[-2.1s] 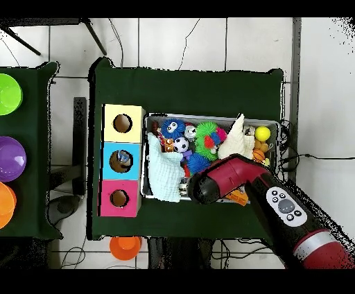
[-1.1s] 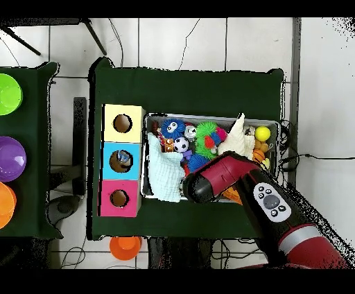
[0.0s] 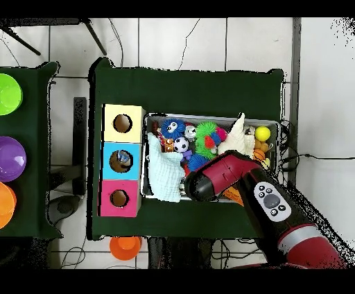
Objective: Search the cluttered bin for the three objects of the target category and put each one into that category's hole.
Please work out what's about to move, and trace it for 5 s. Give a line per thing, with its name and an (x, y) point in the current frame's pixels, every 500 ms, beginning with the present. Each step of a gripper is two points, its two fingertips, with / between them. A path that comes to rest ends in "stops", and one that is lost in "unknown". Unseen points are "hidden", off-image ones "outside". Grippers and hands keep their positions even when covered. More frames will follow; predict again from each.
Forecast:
gripper: (207, 180)/(211, 177) (208, 180)/(210, 178) (217, 189)/(217, 189) (226, 196)/(226, 196) (221, 193)/(221, 193) (212, 192)/(212, 192) (202, 191)/(210, 186) (200, 192)/(208, 186) (203, 190)/(211, 184) (200, 188)/(209, 182) (197, 183)/(205, 177)

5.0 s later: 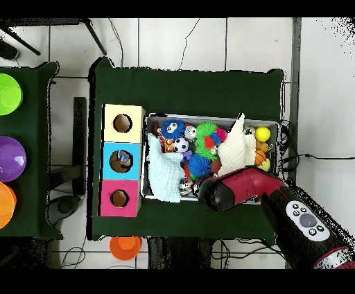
blue and silver wrapped ball: (202, 185) hidden hidden hidden hidden hidden hidden hidden (212, 185) stops
gripper: (197, 183)/(205, 177) (197, 186)/(205, 179) (198, 186)/(205, 179) (202, 186)/(209, 179) (208, 185)/(214, 180) (209, 185)/(214, 181) (209, 185)/(214, 181) (212, 188)/(217, 183) (228, 196)/(228, 196) (224, 205)/(224, 205) (215, 203)/(215, 203)

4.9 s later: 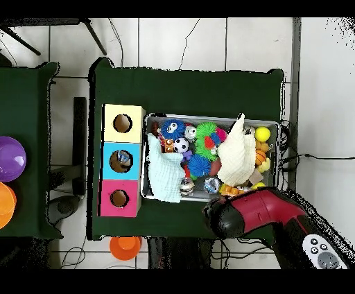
purple plastic bowl: (5, 159) (5, 159) (5, 159) (5, 158) (4, 161) (1, 209) stops
orange plastic bowl: (1, 205) (1, 205) (1, 205) (1, 194) (5, 109) (10, 163) (1, 143) stops
gripper: (218, 204)/(218, 204) (213, 198)/(213, 198) (206, 201)/(213, 195) (204, 202)/(211, 195) (204, 200)/(211, 192) (204, 200)/(211, 192) (204, 199)/(210, 190) (204, 198)/(209, 190) (205, 198)/(211, 191) (211, 201)/(219, 194) (213, 203)/(221, 196)

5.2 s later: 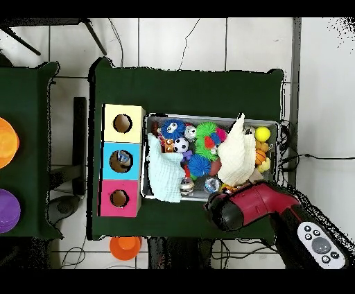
gripper: (214, 200)/(221, 193) (218, 185)/(227, 179) (223, 180)/(232, 174) (212, 177)/(220, 170) (204, 177)/(211, 169) (207, 178)/(213, 170) (208, 183)/(215, 175) (211, 191)/(217, 184) (212, 191)/(219, 184) (217, 188)/(217, 188) (216, 189)/(216, 189)

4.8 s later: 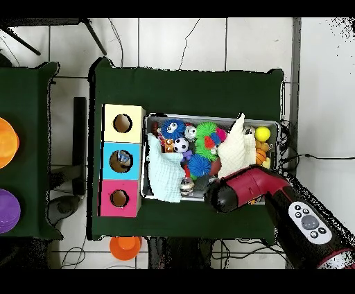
blue and silver wrapped ball: (215, 184) (216, 184) (216, 184) (216, 183) (212, 178) (200, 175) (189, 171) (168, 170) (148, 172) (139, 173) (136, 173)
gripper: (217, 188)/(217, 188) (216, 190)/(216, 190) (218, 190)/(218, 190) (223, 189)/(223, 189) (220, 185)/(220, 185) (206, 182)/(206, 182) (192, 179)/(192, 179) (174, 178)/(174, 178) (153, 180)/(153, 180) (144, 182)/(144, 182) (142, 180)/(142, 180)

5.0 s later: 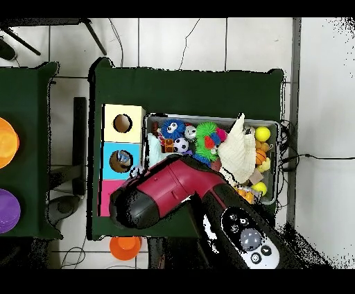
blue and silver wrapped ball: (136, 173) (130, 170) (127, 171) (124, 170) (120, 164) (118, 157) (119, 155) (120, 157) hidden hidden hidden
gripper: (142, 180)/(142, 180) (135, 177)/(135, 177) (130, 180)/(130, 180) (129, 179)/(129, 179) (122, 169)/(122, 169) (119, 164)/(119, 164) (123, 161)/(123, 161) (124, 161)/(124, 161) (124, 161)/(124, 161) stops

